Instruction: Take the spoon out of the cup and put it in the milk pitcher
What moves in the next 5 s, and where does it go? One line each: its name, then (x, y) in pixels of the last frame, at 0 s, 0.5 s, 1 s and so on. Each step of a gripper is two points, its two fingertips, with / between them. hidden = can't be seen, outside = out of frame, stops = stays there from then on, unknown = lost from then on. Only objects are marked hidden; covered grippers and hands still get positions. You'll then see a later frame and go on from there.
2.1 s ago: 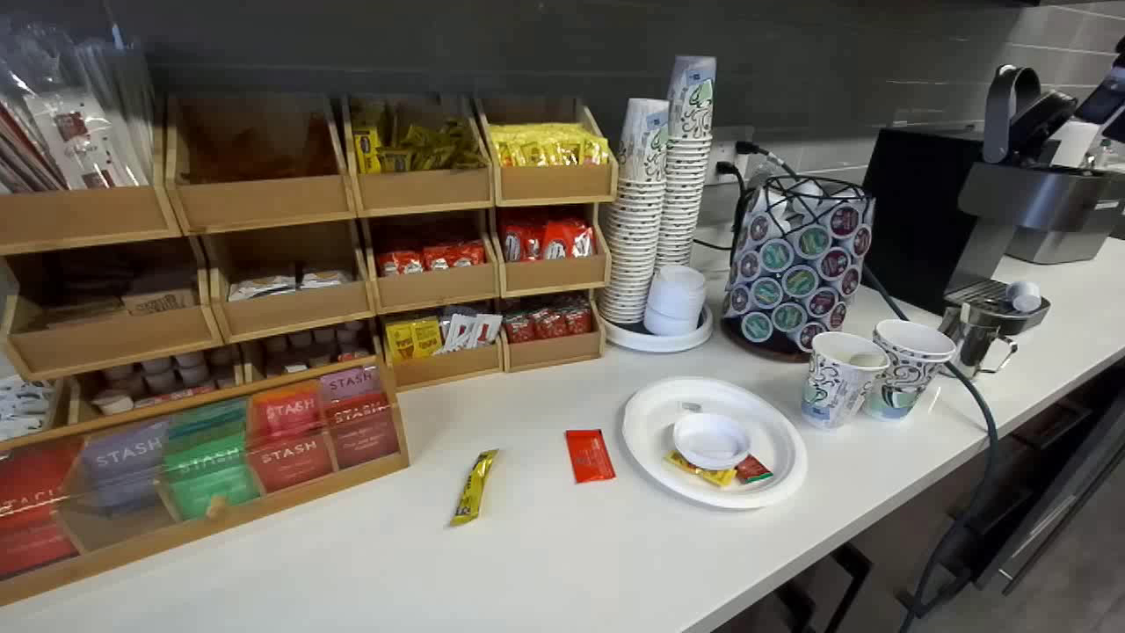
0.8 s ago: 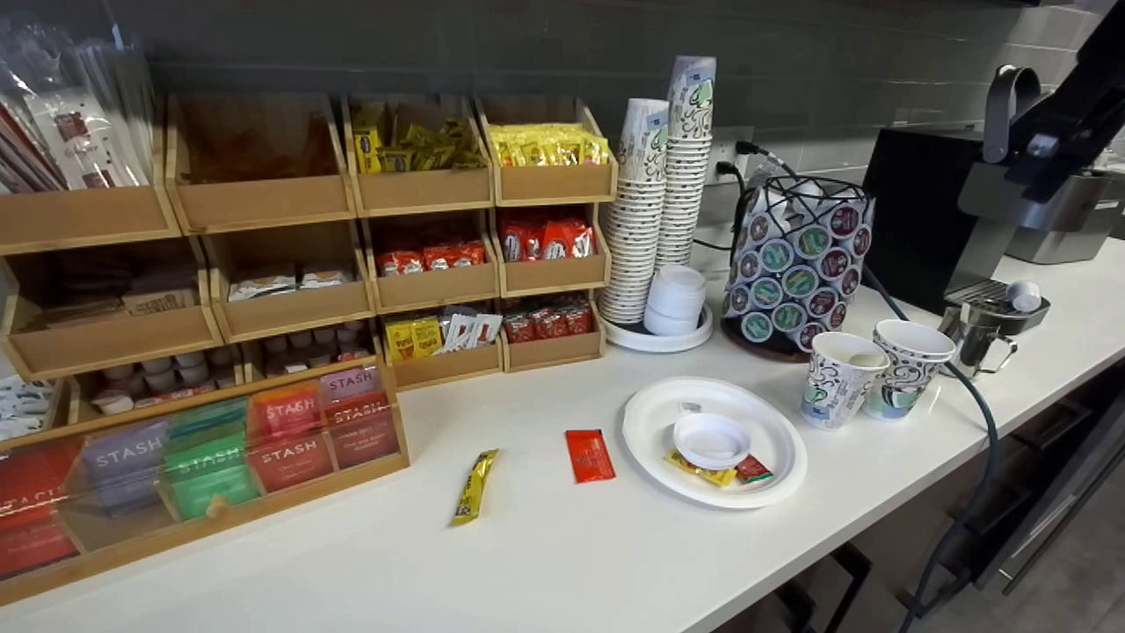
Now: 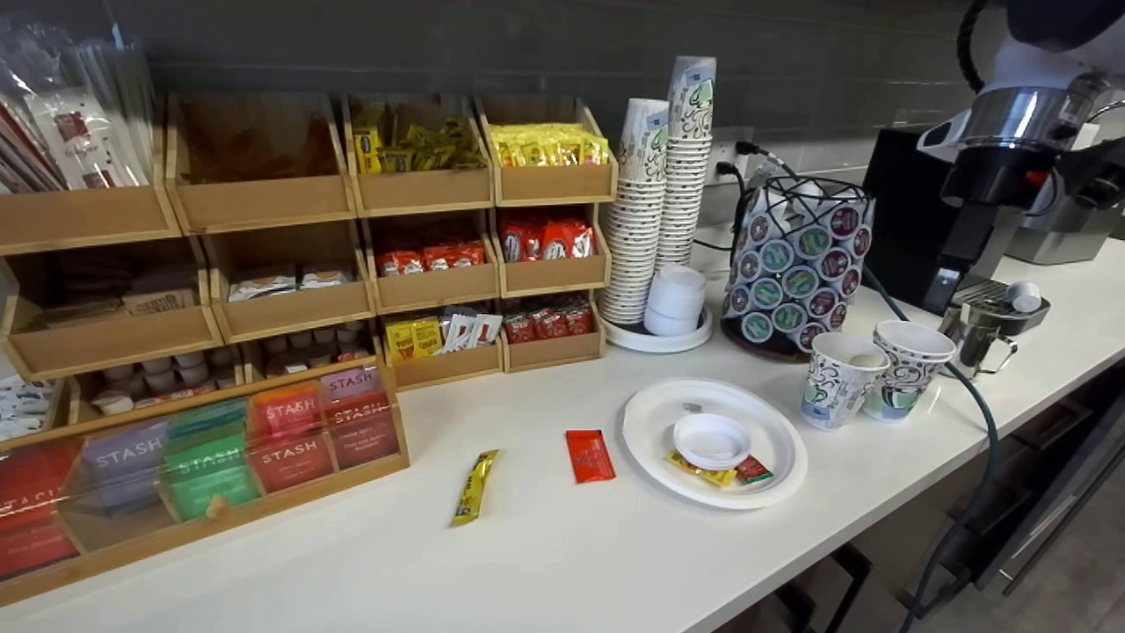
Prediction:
gripper: (934, 310)/(933, 307) (939, 339)/(969, 360) (873, 303)/(891, 346) (871, 330)/(892, 375) (863, 359)/(872, 381) (854, 356)/(857, 362) (870, 354)/(873, 359) (856, 346)/(857, 352) (850, 354)/(850, 369) (842, 358)/(842, 363) (844, 341)/(844, 346)

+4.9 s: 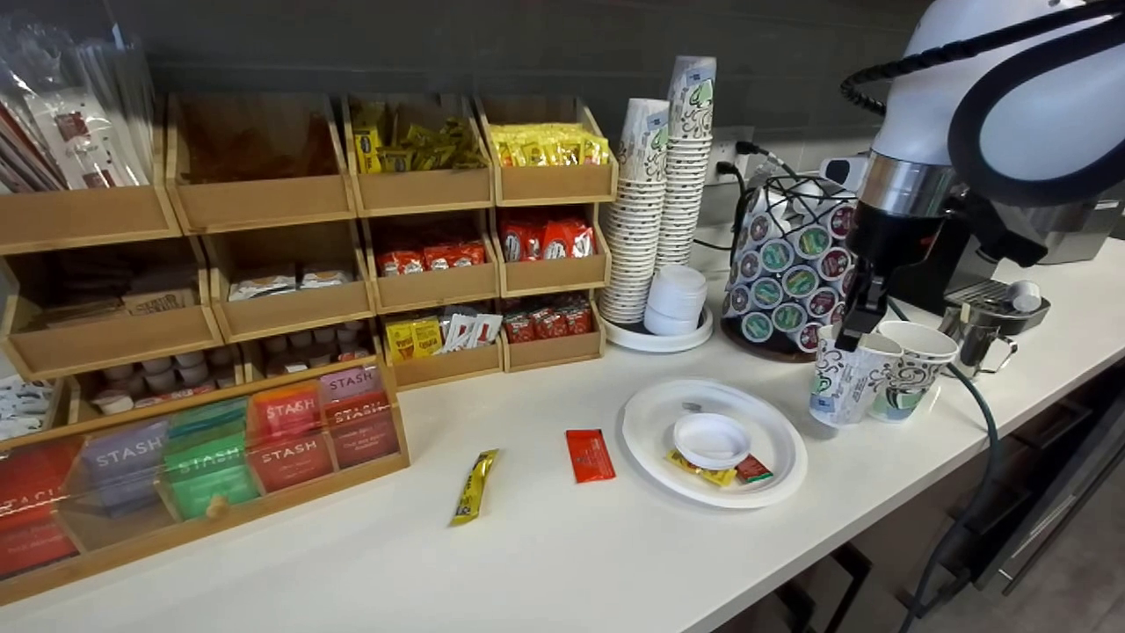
white plastic spoon: hidden hidden hidden hidden hidden hidden hidden (837, 375) (836, 354) (834, 344) (820, 326)
patterned paper cup: (851, 376) (856, 385) (851, 384) (845, 383) (841, 382) (843, 384) (846, 387) (841, 398) (831, 420) stops
gripper: (844, 342)/(844, 347) (841, 352)/(840, 362) (834, 358)/(833, 363) (833, 349)/(832, 354) (833, 343)/(828, 365) (835, 326)/(820, 365) (839, 342)/(829, 362) (832, 349)/(831, 351) (837, 319)/(836, 320) (839, 317)/(838, 318) (825, 300)/(823, 301)

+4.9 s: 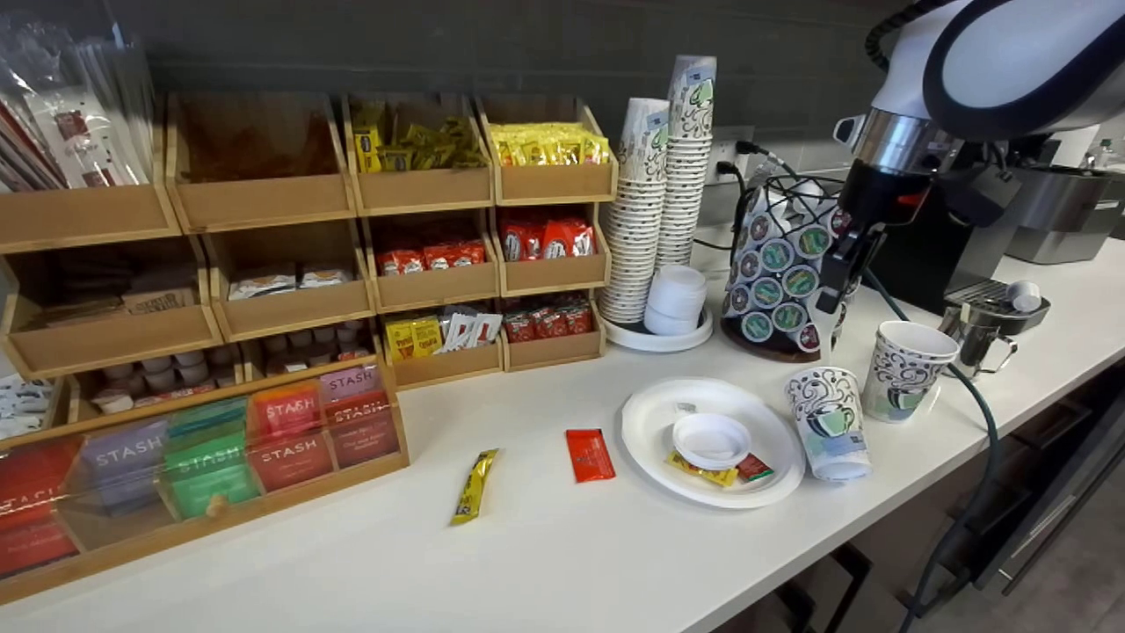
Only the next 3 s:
white plastic spoon: (824, 338) (813, 291) (858, 250) (976, 247) (1005, 253) (1014, 270) (981, 311)
gripper: (828, 309)/(826, 310) (814, 251)/(812, 252) (864, 209)/(862, 210) (1029, 210)/(1024, 211) (1090, 211)/(1085, 211) (1047, 234)/(1042, 234) (1028, 257)/(1000, 259)

